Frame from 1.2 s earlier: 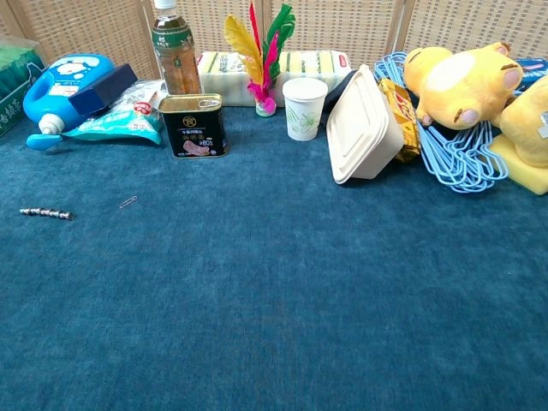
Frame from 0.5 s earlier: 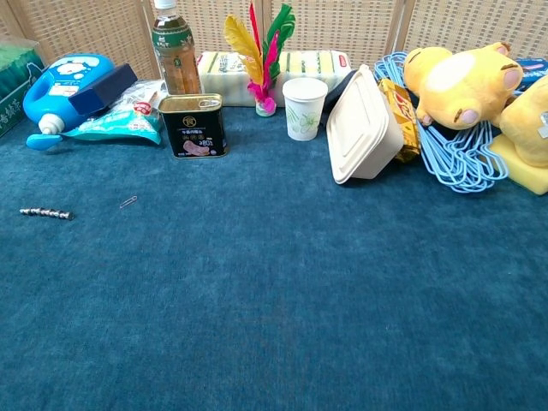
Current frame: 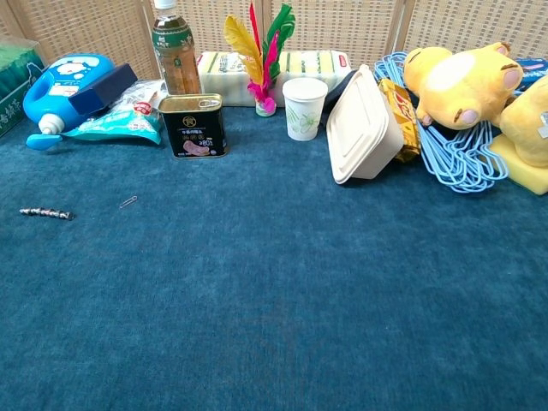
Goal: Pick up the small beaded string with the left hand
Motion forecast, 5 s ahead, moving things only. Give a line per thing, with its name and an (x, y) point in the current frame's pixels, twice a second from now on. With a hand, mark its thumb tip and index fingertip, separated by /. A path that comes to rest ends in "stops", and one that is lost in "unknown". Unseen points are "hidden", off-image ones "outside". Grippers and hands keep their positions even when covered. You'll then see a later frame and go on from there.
small silver beaded string: (46, 213) (46, 213) (46, 213) (46, 213) (46, 213) (46, 213) (46, 213) (45, 214) (44, 203) (53, 174) (73, 158)
left five-fingered robot hand: outside (0, 197)/(2, 179) (5, 207)/(16, 193) (14, 211)/(23, 197) (20, 214)/(29, 200) (24, 218)/(31, 205) (27, 218)/(35, 206) (28, 217)/(32, 206) (24, 201)/(27, 193) (31, 169)/(34, 160) (52, 148)/(57, 138)

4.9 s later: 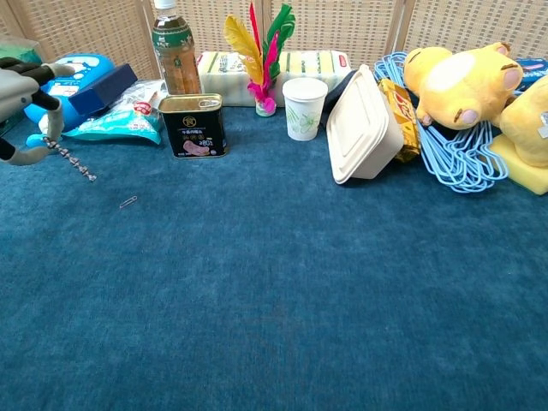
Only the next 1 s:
small silver beaded string: (69, 158) (86, 155) (86, 144)
left five-fingered robot hand: (49, 150)/(53, 140) (67, 143)/(72, 134) (68, 130)/(74, 122)

